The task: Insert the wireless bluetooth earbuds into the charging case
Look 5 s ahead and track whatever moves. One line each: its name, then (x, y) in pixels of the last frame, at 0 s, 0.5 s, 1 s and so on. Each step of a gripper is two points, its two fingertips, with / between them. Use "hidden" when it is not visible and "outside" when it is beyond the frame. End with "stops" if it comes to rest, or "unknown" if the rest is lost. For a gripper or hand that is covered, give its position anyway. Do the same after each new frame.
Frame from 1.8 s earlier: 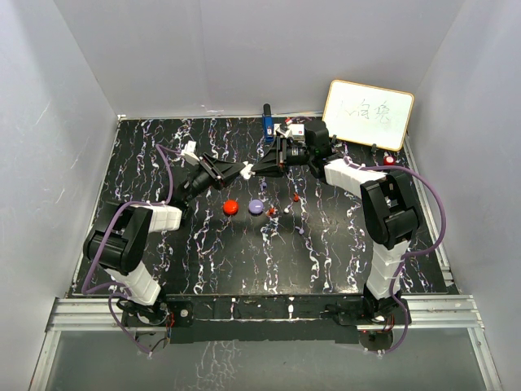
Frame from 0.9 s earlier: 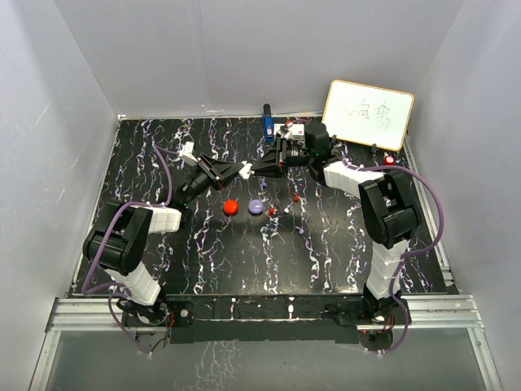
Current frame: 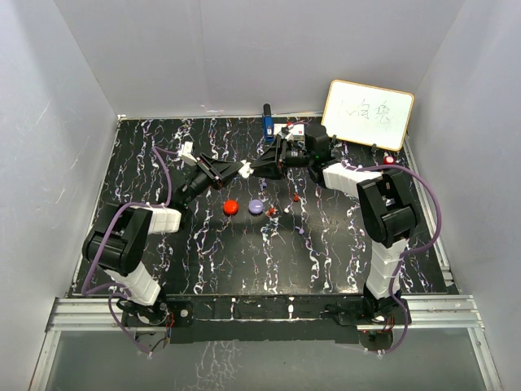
white charging case: (245, 170) (243, 173) (243, 176) (243, 175) (243, 175) (243, 175) (244, 176) (244, 176) (242, 176) (235, 171) (230, 170)
robot's left gripper: (243, 165)/(243, 163) (241, 169)/(241, 166) (240, 171)/(241, 168) (240, 171)/(241, 168) (241, 171)/(241, 168) (241, 171)/(241, 168) (241, 172)/(242, 168) (242, 173)/(243, 169) (242, 173)/(243, 170) (227, 162)/(227, 158) (227, 167)/(227, 163)
robot's right gripper: (250, 166)/(252, 172) (259, 160)/(266, 171) (244, 168)/(260, 168) (252, 173)/(268, 171) (251, 176)/(267, 174) (250, 177)/(265, 175) (251, 179)/(266, 177) (255, 176)/(269, 174) (255, 177)/(270, 176) (284, 195)/(297, 195) (285, 208)/(294, 207)

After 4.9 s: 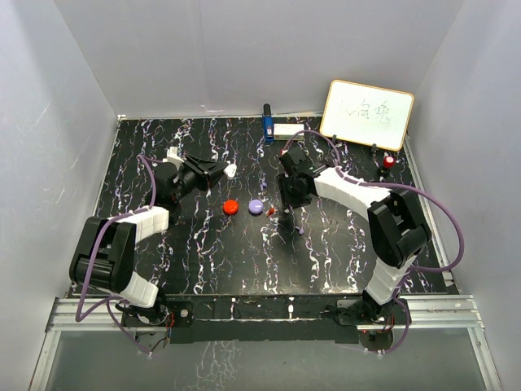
white earbud: (287, 210) (287, 210) (287, 210) (287, 210) (287, 210) (287, 210) (286, 210) (282, 198) (278, 184) (271, 174) (267, 166)
robot's right gripper: (284, 208)/(293, 206) (285, 209)/(294, 208) (283, 208)/(291, 208) (282, 209)/(290, 209) (282, 210)/(290, 210) (282, 209)/(289, 209) (284, 208)/(289, 208) (283, 208)/(287, 208) (277, 178)/(280, 179) (268, 172)/(271, 175) (265, 163)/(266, 167)

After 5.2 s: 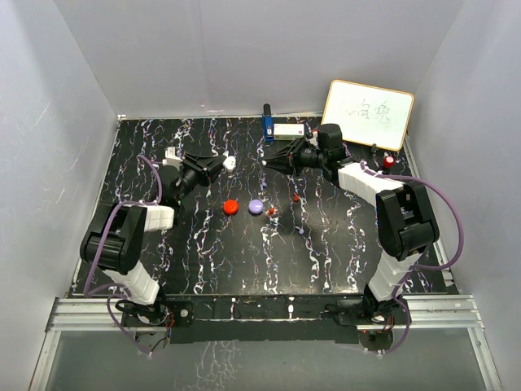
white charging case: (230, 163) (235, 160) (242, 160) (245, 160) (247, 161) (249, 165) (249, 166) (249, 165) (246, 163) (245, 165) (244, 167)
white earbud: (265, 163) (261, 161) (257, 158) (254, 160) (253, 163) (252, 163) (252, 163) (252, 163) (249, 160) (247, 162) (247, 165)
robot's left gripper: (225, 159)/(225, 156) (231, 156)/(231, 152) (238, 157)/(238, 154) (242, 156)/(242, 152) (245, 157)/(245, 154) (247, 161)/(248, 158) (247, 163)/(248, 160) (247, 162)/(248, 158) (242, 158)/(243, 155) (242, 161)/(242, 158) (241, 163)/(241, 160)
robot's right gripper: (264, 159)/(265, 164) (262, 154)/(263, 158) (258, 155)/(259, 159) (255, 156)/(256, 160) (254, 160)/(255, 164) (254, 159)/(255, 162) (254, 160)/(255, 162) (259, 166)/(259, 167) (301, 155)/(312, 166) (321, 165)/(336, 172) (328, 165)/(343, 168)

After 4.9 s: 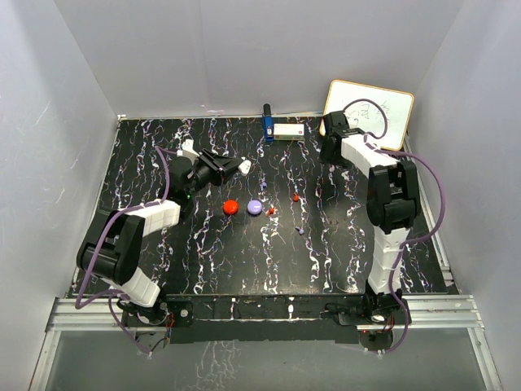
white earbud: (331, 169) (331, 169) (331, 169) (331, 169) (330, 169) (328, 169) hidden (312, 167) stops
robot's right gripper: (328, 164)/(343, 167) (328, 168)/(340, 170) (329, 168)/(339, 170) (330, 168)/(338, 170) (330, 167)/(337, 169) (324, 166)/(332, 169) (301, 169)/(310, 171) (308, 157)/(319, 158) (306, 160)/(318, 160) (306, 165)/(317, 164) (305, 166)/(314, 166)

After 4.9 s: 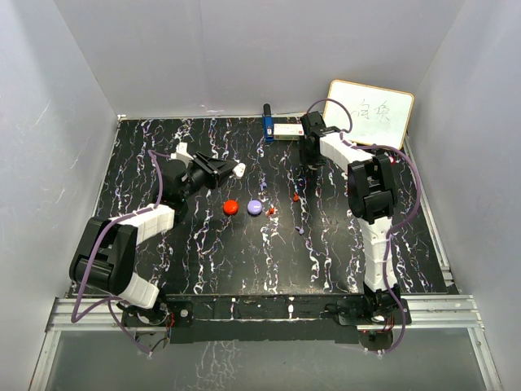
white charging case: (239, 169) (239, 169) (239, 169) (239, 169) (241, 166) (244, 161) (244, 157) stops
white earbud: (241, 167) (241, 167) (241, 167) (241, 166) (244, 163) (246, 159) (245, 154) stops
white earbud: (312, 167) (311, 167) (310, 168) (290, 153) (270, 149) (253, 152) (248, 154) stops
robot's left gripper: (235, 166)/(236, 162) (235, 166)/(236, 162) (235, 166)/(236, 162) (235, 165)/(236, 162) (238, 163)/(239, 160) (240, 156)/(240, 153) (241, 151)/(241, 148) stops
robot's right gripper: (305, 166)/(315, 166) (306, 166)/(312, 166) (307, 166)/(312, 166) (289, 151)/(292, 152) (269, 150)/(271, 153) (252, 146)/(252, 148) (249, 148)/(250, 150) stops

